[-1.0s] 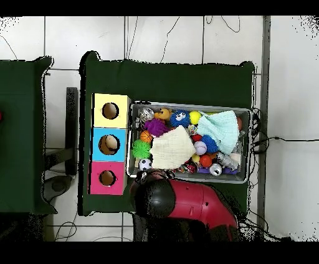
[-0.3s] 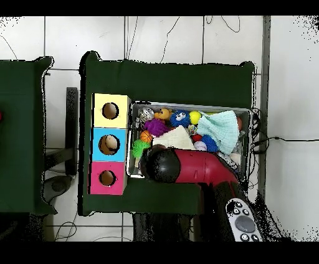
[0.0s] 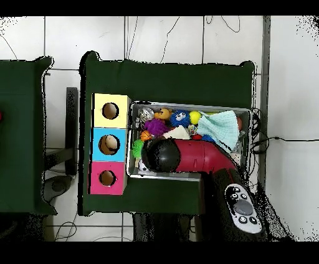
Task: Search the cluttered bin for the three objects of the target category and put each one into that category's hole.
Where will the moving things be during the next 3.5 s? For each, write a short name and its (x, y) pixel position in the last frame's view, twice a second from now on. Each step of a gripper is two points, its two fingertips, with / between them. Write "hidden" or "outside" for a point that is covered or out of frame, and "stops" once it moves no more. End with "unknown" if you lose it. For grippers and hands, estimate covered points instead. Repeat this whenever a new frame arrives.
gripper: (156, 143)/(166, 142) (156, 128)/(166, 127) (164, 118)/(174, 117) (164, 117)/(173, 115) (159, 116)/(168, 114) (160, 115)/(169, 113) (167, 115)/(167, 115) (169, 114)/(169, 114)

